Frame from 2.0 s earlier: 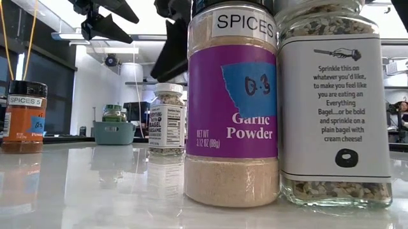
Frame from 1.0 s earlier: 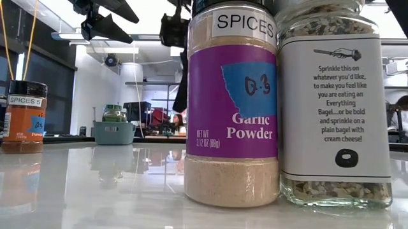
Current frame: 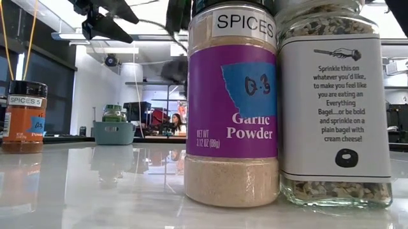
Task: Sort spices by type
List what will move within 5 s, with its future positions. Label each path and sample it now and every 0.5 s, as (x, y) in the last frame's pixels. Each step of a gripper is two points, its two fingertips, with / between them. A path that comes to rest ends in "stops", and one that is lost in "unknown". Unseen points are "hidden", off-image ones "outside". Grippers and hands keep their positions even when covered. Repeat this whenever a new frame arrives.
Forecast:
robot's right gripper: (201, 153)/(231, 158) (241, 131)/(255, 127) (289, 91)/(302, 100) (266, 113)/(277, 119) (258, 114)/(270, 121) (252, 113)/(269, 133) (297, 88)/(310, 118) (312, 32)/(325, 58) (284, 77)/(298, 92) (288, 107)/(298, 113) (287, 111)/(295, 114)

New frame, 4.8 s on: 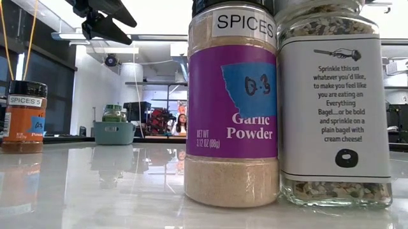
robot's right gripper: (286, 111)/(295, 115) (280, 82)/(284, 89) outside outside outside outside outside outside outside outside outside

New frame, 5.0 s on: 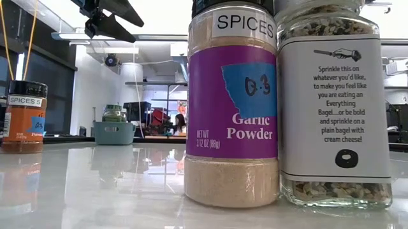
robot's left gripper: (136, 40)/(144, 26) (136, 41)/(144, 26) (136, 41)/(144, 26) (136, 40)/(144, 26) (136, 40)/(144, 26) (135, 43)/(142, 29) (135, 43)/(142, 29) (135, 43)/(142, 29) (135, 43)/(142, 29) (135, 40)/(142, 26) outside
robot's right gripper: outside outside outside outside outside outside outside outside outside outside outside/(227, 14)

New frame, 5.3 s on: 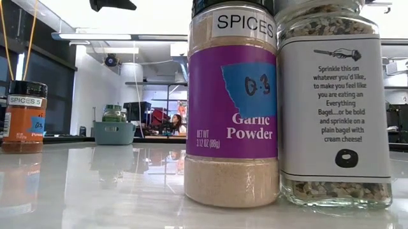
robot's left gripper: (137, 8)/outside (160, 27)/(166, 17) (164, 32)/(176, 17) (166, 33)/(176, 21) (164, 40)/(172, 29) (160, 39)/(169, 29) (153, 34)/(161, 28) (152, 37)/(161, 31) (155, 32)/(165, 23) (155, 33)/(164, 24) (153, 36)/(160, 32)
robot's right gripper: outside/(203, 7) (186, 51)/(203, 67) (190, 93)/(206, 97) (190, 114)/(209, 116) (195, 120)/(210, 121) (202, 66)/(211, 68) outside outside outside outside outside

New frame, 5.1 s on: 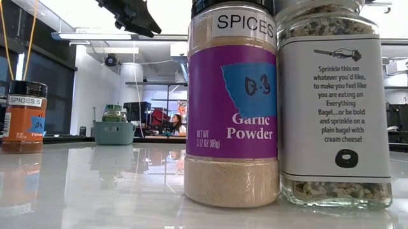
robot's left gripper: (154, 36)/(160, 32) (155, 37)/(162, 32) (157, 35)/(164, 29) (156, 35)/(164, 29) (156, 36)/(164, 28) (156, 36)/(164, 28) (156, 36)/(164, 28) (156, 35)/(164, 29) (161, 34)/(166, 22) (168, 10)/outside outside
robot's right gripper: outside (366, 20)/(384, 26) outside outside outside outside outside outside outside outside outside

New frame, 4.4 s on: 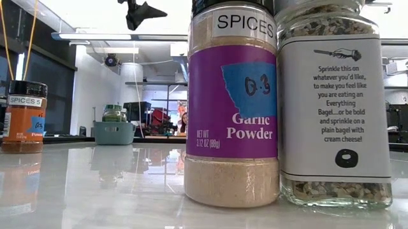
glass bagel seasoning jar: (333, 104) (333, 104) (333, 104) (333, 104) (333, 104) (330, 104) (324, 49) hidden (193, 3) (193, 5) hidden
robot's left gripper: (167, 16)/outside outside outside (159, 3)/outside (159, 3)/outside (159, 3)/outside (159, 4)/outside (158, 5)/outside (158, 8)/outside (157, 9)/outside (155, 14)/outside
robot's right gripper: outside outside outside outside/(286, 29) (334, 5)/(290, 58) (342, 62)/(297, 90) (358, 57)/(317, 73) outside outside outside outside/(244, 4)

